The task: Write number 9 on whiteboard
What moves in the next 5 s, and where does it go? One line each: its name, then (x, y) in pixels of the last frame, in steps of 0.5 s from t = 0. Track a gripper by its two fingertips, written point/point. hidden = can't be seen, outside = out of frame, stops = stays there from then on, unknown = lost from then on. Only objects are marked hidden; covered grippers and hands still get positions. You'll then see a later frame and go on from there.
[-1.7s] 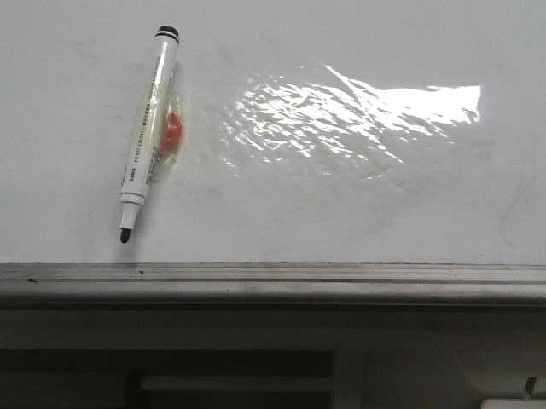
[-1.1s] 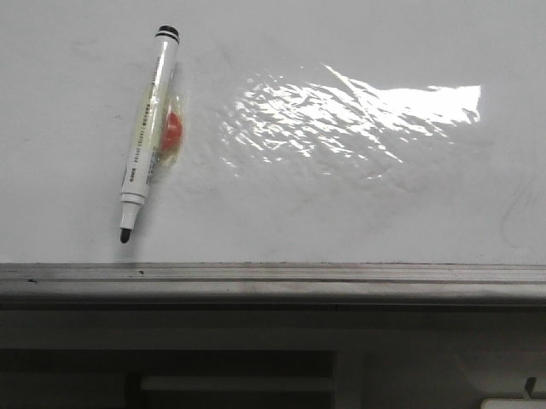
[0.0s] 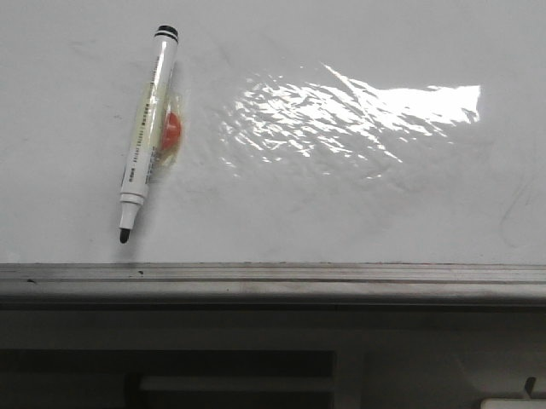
left gripper: outside outside outside outside outside outside outside (74, 130)/(45, 116) (155, 177)/(115, 162) (157, 185)/(119, 169) (157, 184)/(123, 167)

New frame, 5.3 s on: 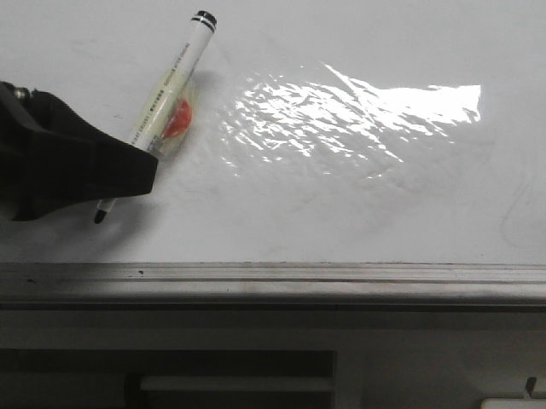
white marker with taped red magnet: (158, 118) (182, 110) (218, 69) (233, 60) (241, 63) (248, 67) (287, 42) (333, 10) (279, 37) (348, 0) (362, 118)
left gripper: (154, 176)/(125, 158) (148, 187)/(125, 156) (180, 153)/(158, 111) (187, 141)/(165, 95) (180, 130)/(158, 83) (174, 120)/(151, 71) outside outside outside outside outside
right gripper: outside outside outside (334, 7)/(378, 15) (306, 17)/(347, 26) (279, 28)/(317, 37) outside outside (297, 0)/(326, 9) outside (374, 82)/(409, 90)

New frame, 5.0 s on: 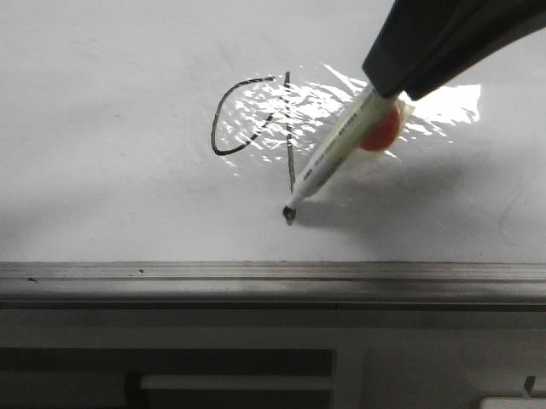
white marker with taped red magnet: (362, 118) (348, 113) (334, 107) (321, 101) (207, 78) (149, 102) (130, 147) (132, 147) (136, 148) stops
left gripper: outside outside outside (281, 191)/(259, 158) (200, 146)/(172, 129) (156, 156)/(125, 125) (139, 194)/(109, 135) (142, 193)/(109, 136) (150, 189)/(108, 136) outside outside
right gripper: (374, 82)/(409, 90) (363, 69)/(402, 82) (352, 56)/(394, 74) (341, 43)/(386, 66) (303, 12)/(377, 50) (288, 0)/(373, 43) (288, 0)/(373, 44) (287, 1)/(373, 47) (287, 2)/(373, 48) outside outside

